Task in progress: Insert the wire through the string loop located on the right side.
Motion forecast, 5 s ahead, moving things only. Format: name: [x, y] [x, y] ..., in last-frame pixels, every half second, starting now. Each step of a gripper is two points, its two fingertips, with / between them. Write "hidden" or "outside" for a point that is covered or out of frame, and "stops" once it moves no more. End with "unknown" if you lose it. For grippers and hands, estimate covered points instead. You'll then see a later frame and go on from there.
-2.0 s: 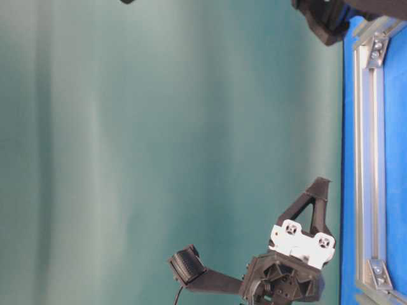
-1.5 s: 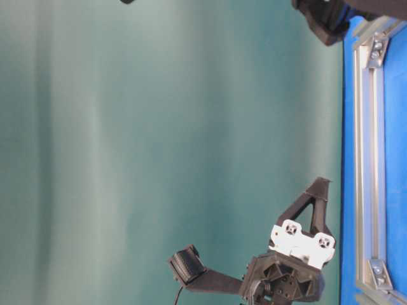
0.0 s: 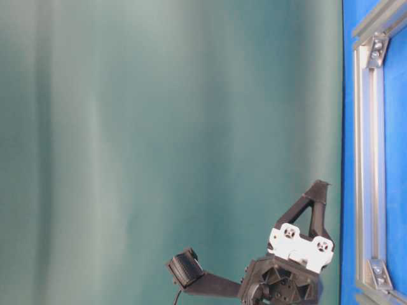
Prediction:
left gripper: [324, 182]/[323, 182] [324, 182]/[323, 182] [324, 182]/[323, 182] [324, 182]/[323, 182] [324, 182]/[323, 182] [324, 182]/[323, 182] [324, 182]/[323, 182] [348, 180]/[346, 180] [379, 179]/[375, 178] [402, 162]/[397, 161] [394, 88]/[390, 87]

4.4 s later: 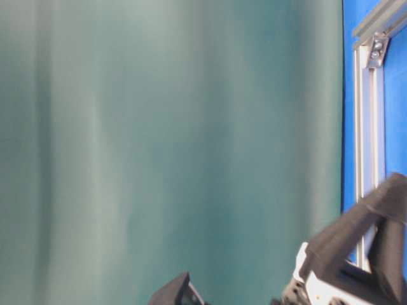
left gripper: [403, 177]/[399, 176] [396, 103]/[392, 102] [389, 29]/[385, 28] outside outside outside outside outside outside outside outside

